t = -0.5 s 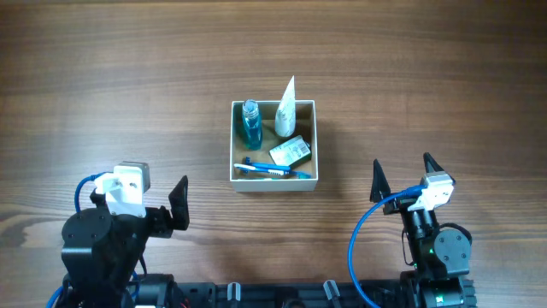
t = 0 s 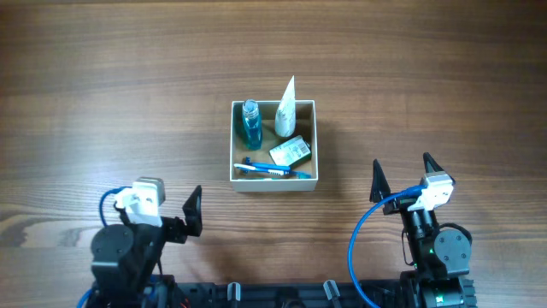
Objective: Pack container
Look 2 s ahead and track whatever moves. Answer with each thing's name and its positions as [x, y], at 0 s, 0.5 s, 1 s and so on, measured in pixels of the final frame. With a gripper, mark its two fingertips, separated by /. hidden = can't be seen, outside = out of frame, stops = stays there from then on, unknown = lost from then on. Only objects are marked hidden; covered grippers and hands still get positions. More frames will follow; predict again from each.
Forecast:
robot's left gripper: [152, 182]/[198, 188] [151, 160]/[195, 164] stops

